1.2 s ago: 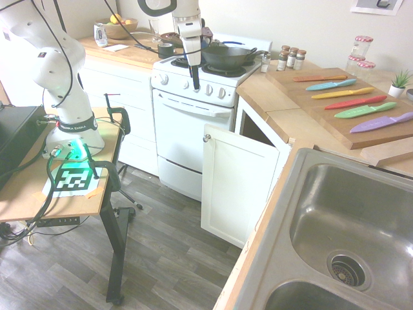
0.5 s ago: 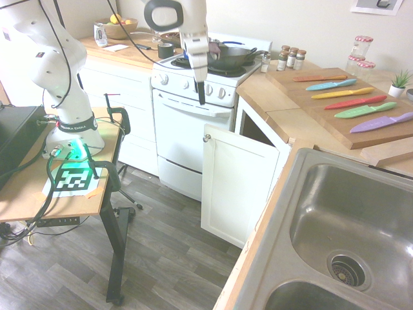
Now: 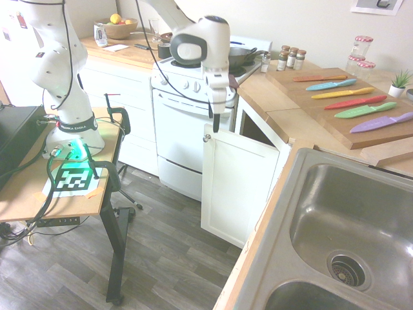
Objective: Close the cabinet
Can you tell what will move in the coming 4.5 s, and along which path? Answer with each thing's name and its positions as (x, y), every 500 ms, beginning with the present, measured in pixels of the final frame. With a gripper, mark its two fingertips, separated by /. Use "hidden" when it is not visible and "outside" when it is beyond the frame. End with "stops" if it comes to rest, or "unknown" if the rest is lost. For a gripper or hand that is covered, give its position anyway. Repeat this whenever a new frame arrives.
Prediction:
white cabinet door: (234, 187) (234, 187) (234, 187) (234, 187) (234, 187) (234, 187) (234, 187) (236, 185) (244, 181) (250, 178)
gripper: (217, 133)/(214, 122) (221, 149)/(218, 137) (224, 156)/(220, 144) (226, 154)/(221, 142) (226, 149)/(222, 143) (224, 147)/(222, 144) (221, 141)/(221, 141) (221, 136)/(221, 136) (233, 118)/(233, 118) (229, 126)/(229, 126)

